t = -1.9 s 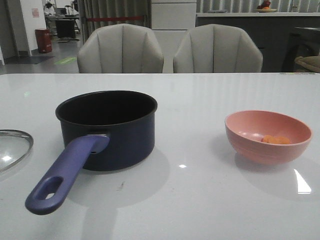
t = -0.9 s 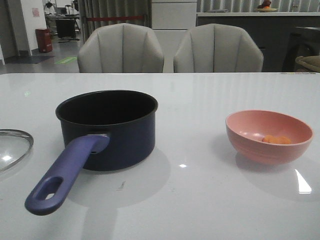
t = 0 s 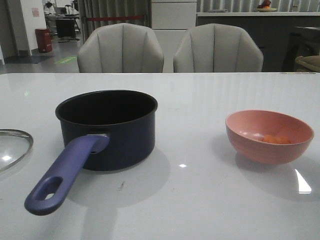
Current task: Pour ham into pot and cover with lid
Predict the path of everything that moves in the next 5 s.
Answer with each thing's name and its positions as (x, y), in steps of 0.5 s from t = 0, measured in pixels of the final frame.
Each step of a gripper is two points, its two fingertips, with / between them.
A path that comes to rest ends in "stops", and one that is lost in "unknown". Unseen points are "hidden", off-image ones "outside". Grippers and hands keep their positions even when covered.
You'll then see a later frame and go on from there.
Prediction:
pink bowl: (269, 137) (269, 137) (267, 131) (246, 103) (156, 48) (112, 41) (101, 57) (94, 67) (93, 63) (104, 26) (145, 1)
orange ham slices: (276, 142) (276, 141) (275, 135) (253, 107) (159, 60) (116, 64) (108, 85) (104, 99) hidden hidden hidden
robot's right gripper: outside (288, 104)/(319, 109) (293, 110)/(304, 112) (274, 65)/(285, 67) (177, 7)/(187, 10) outside outside (109, 6)/outside (99, 3)/outside outside outside

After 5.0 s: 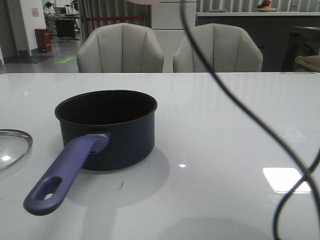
pink bowl: (147, 0) (220, 23) (263, 53) (267, 94) (271, 134) stops
robot's left gripper: outside outside outside outside outside outside outside outside outside outside outside/(38, 91)
robot's right gripper: outside outside (290, 38)/(299, 39) (309, 105)/outside (291, 110)/(302, 112) (287, 88)/(311, 90) (315, 7)/outside outside outside outside outside

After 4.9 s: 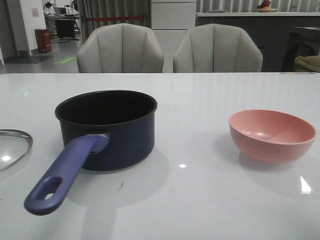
glass lid with blue knob: (0, 150) (0, 150) (0, 150) (0, 150) (0, 150) (0, 149) (0, 129) (20, 106) (70, 86) (95, 93) (101, 102)
robot's left gripper: outside/(20, 87) outside/(43, 121) outside/(36, 138) (6, 155)/(49, 150) (5, 167)/(47, 161) (17, 172)/(47, 168) (20, 161)/(48, 157) (34, 103)/(60, 100) (116, 89)/(139, 88) (137, 105)/(160, 104) (145, 113)/(168, 114)

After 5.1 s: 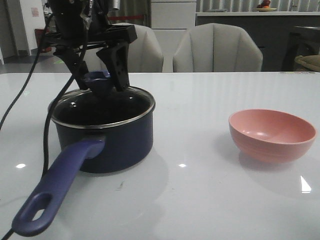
robot's left gripper: (144, 114)/(167, 114) (142, 113)/(172, 113) (128, 69)/(159, 71) (82, 58)/(120, 62) outside/(34, 32) outside outside outside outside outside outside

